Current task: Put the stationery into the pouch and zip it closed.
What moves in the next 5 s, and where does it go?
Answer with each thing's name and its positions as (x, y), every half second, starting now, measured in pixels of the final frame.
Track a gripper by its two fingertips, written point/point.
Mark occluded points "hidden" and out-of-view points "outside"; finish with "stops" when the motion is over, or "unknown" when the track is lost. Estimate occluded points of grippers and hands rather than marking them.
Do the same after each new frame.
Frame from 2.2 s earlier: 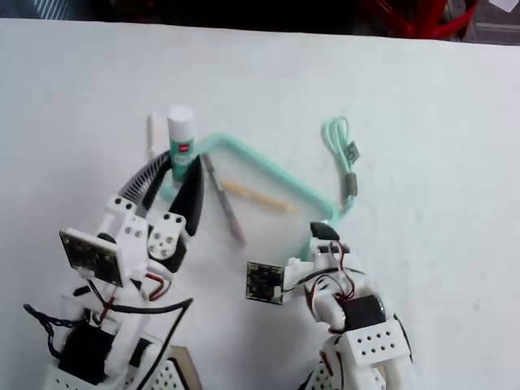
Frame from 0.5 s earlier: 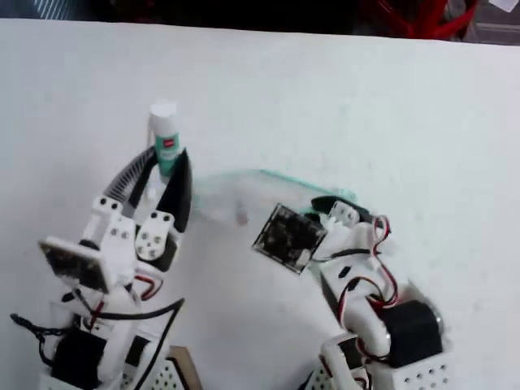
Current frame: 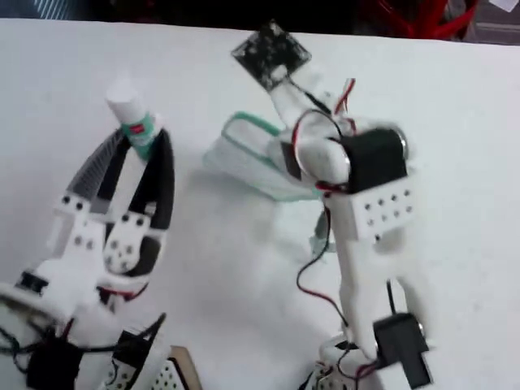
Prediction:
translucent pouch with teal zipper: (272, 163) (261, 152) (255, 146) (255, 145) (256, 145) (260, 144) (261, 143) (262, 143) (262, 144) (288, 144) (325, 140)
green and white glue stick: (135, 123) (179, 75) (210, 45) (219, 43) (229, 41) (240, 35) (236, 45) hidden (237, 363) stops
gray pen: hidden hidden hidden hidden hidden hidden hidden hidden hidden (286, 150) (309, 145)
orange pen: hidden hidden hidden hidden hidden hidden hidden hidden hidden (291, 172) (312, 165)
left gripper: (123, 128)/(163, 128) (168, 82)/(202, 82) (199, 54)/(229, 54) (210, 52)/(238, 53) (220, 50)/(247, 52) (232, 45)/(260, 46) (231, 54)/(263, 53) (219, 53)/(241, 55) (137, 62)/(156, 62) (173, 163)/(190, 171) (221, 269)/(232, 286)
right gripper: (278, 147)/(284, 139) (263, 136)/(269, 129) (255, 129)/(262, 122) (260, 126)/(267, 121) (264, 123)/(273, 120) (269, 120)/(278, 118) (271, 119)/(280, 117) (271, 119)/(280, 117) (272, 119)/(281, 116) (311, 116)/(321, 115) (368, 115)/(377, 116)

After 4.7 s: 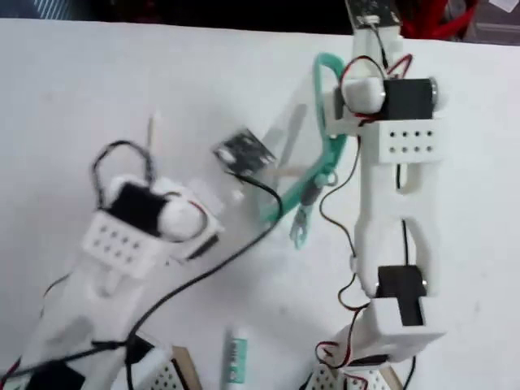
translucent pouch with teal zipper: (301, 145) (342, 136) (357, 136) (373, 136) (371, 129) (371, 129) (370, 129) (370, 129) (370, 129) (372, 131) (374, 132)
gray pen: (286, 150) (324, 142) (338, 138) (352, 134) (352, 128) stops
orange pen: (291, 172) (327, 161) (340, 156) (354, 152) (354, 145) stops
left gripper: (199, 213)/(216, 224) (236, 306)/(242, 327) (236, 320)/(232, 337) (237, 333)/(223, 348) (240, 339)/(222, 352) (243, 343)/(225, 356) (243, 343)/(226, 355) (248, 330)/(233, 344) (254, 317)/(241, 333) (254, 321)/(246, 346) (249, 315)/(257, 358)
right gripper: (331, 115)/(340, 115) (392, 115)/(402, 117) (414, 121)/(424, 123) (435, 128)/(445, 130) (435, 119)/(444, 122) (434, 119)/(443, 121) (433, 119)/(443, 121) (432, 118)/(442, 121) (432, 118)/(441, 120) (436, 122)/(446, 125) (440, 125)/(449, 127)

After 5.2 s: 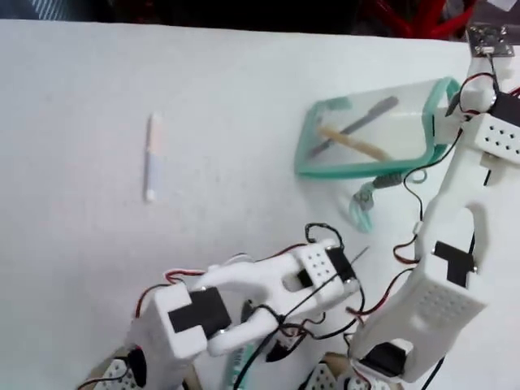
translucent pouch with teal zipper: (374, 132) (376, 131) (376, 131) (376, 131) (364, 124) (350, 114) (330, 119) (291, 146) (276, 149) stops
green and white glue stick: (240, 368) (241, 365) (229, 359) (216, 353) hidden hidden hidden (189, 63) (236, 52) (276, 36) (272, 44)
gray pen: (353, 128) (354, 127) (354, 127) (354, 127) (344, 120) (331, 112) (320, 106) (259, 156) (262, 155) (268, 153) (268, 153)
orange pen: (355, 144) (357, 143) (357, 143) (357, 143) (348, 141) (336, 139) (327, 136) (271, 184) (271, 183) stops
left gripper: (247, 307)/(264, 358) (233, 304)/(257, 354) (231, 314)/(248, 350) (229, 325)/(238, 346) (211, 266)/(224, 282) (188, 190)/(208, 202) (163, 123)/(189, 129) (155, 65)/(182, 65) (206, 28)/(232, 29) (249, 15)/(275, 22) (246, 23)/(272, 30)
right gripper: (440, 124)/(449, 127) (443, 125)/(453, 128) (443, 125)/(453, 128) (443, 125)/(453, 128) (419, 116)/(428, 117) (388, 104)/(398, 105) (346, 101)/(356, 100) (304, 127)/(314, 123) (300, 134)/(310, 131) stops

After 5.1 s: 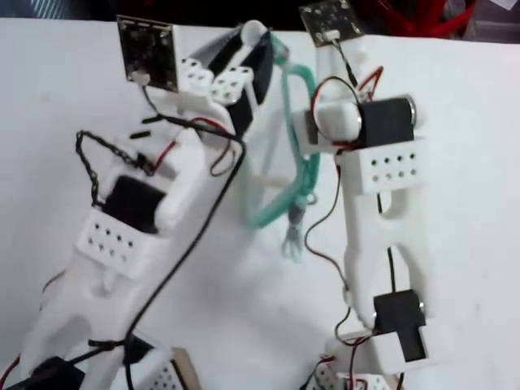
translucent pouch with teal zipper: (279, 147) (280, 148) (280, 148) (279, 147) (269, 159) (272, 165) (283, 165) (289, 166) (288, 166) (282, 170) (276, 171)
green and white glue stick: (271, 46) (286, 54) (293, 73) (276, 150) (268, 172) hidden hidden hidden hidden (284, 184) (284, 183)
pink and blue highlighter: hidden hidden (153, 158) hidden (153, 158) (153, 158) (153, 158) (147, 157) hidden (81, 49) (83, 93)
left gripper: (244, 25)/(270, 32) (259, 34)/(285, 41) (269, 54)/(295, 62) (197, 41)/(257, 40) (129, 111)/(172, 112) (109, 138)/(144, 139) (121, 137)/(154, 136) (134, 133)/(158, 132) (127, 101)/(143, 101) (85, 32)/(106, 32) (62, 49)/(89, 51)
right gripper: (303, 132)/(313, 130) (304, 133)/(314, 131) (304, 133)/(314, 131) (303, 132)/(313, 130) (276, 142)/(284, 135) (268, 144)/(276, 136) (274, 142)/(282, 135) (277, 141)/(285, 134) (275, 142)/(283, 135) (267, 148)/(275, 142) (266, 153)/(274, 147)

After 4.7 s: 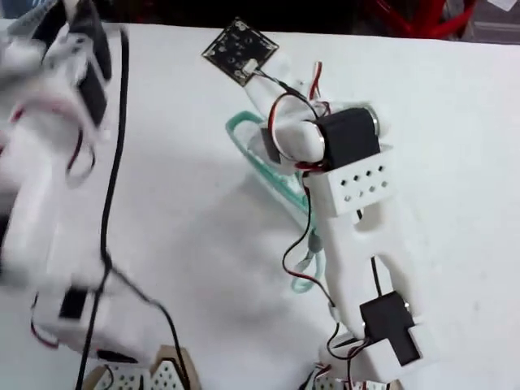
translucent pouch with teal zipper: (279, 173) (275, 170) (272, 167) (272, 166) (273, 165) (276, 162) (287, 160) (286, 160) (289, 159) (291, 159) (294, 155)
pink and blue highlighter: (81, 49) (85, 122) (110, 144) (157, 95) (167, 72) (206, 47) (238, 60) (216, 45) (240, 74) (266, 101) (280, 117)
left gripper: (63, 0)/(86, 0) (61, 81)/(92, 84) (84, 112)/(115, 115) (132, 73)/(154, 69) (136, 48)/(155, 42) (179, 14)/(195, 9) (223, 37)/(236, 33) (186, 15)/(205, 10) (215, 45)/(235, 42) (241, 77)/(261, 75) (225, 108)/(252, 105)
right gripper: (263, 152)/(271, 145) (268, 154)/(276, 147) (270, 155)/(279, 149) (270, 155)/(279, 150) (271, 156)/(280, 152) (274, 153)/(284, 149) (290, 145)/(300, 142) (289, 146)/(299, 143) (294, 145)/(303, 141) (296, 143)/(305, 140) (300, 135)/(310, 132)

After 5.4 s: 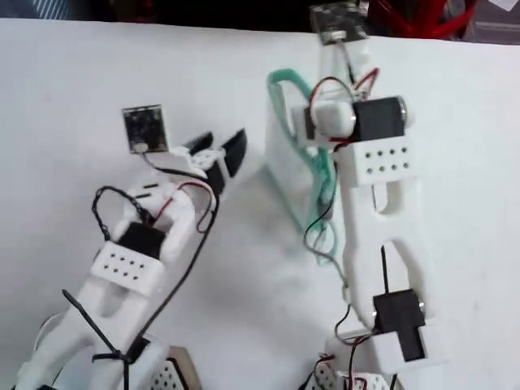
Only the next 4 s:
translucent pouch with teal zipper: (297, 152) (299, 153) (303, 151) (310, 145) (312, 141) (314, 139) (318, 137) (324, 136) (331, 135)
pink and blue highlighter: (291, 130) (298, 137) (303, 132) (310, 122) (312, 120) (314, 118) hidden hidden hidden
left gripper: (211, 132)/(244, 128) (269, 173)/(300, 183) (289, 187)/(317, 199) (292, 196)/(318, 208) (290, 194)/(313, 205) (296, 193)/(314, 204) (292, 183)/(307, 194) (273, 166)/(289, 174) (254, 149)/(271, 154)
right gripper: (303, 128)/(313, 126) (305, 127)/(314, 124) (310, 125)/(320, 124) (318, 119)/(328, 119) (317, 119)/(327, 120) (318, 119)/(327, 121) (323, 119)/(332, 122) (329, 119)/(338, 122) (335, 119)/(344, 123)

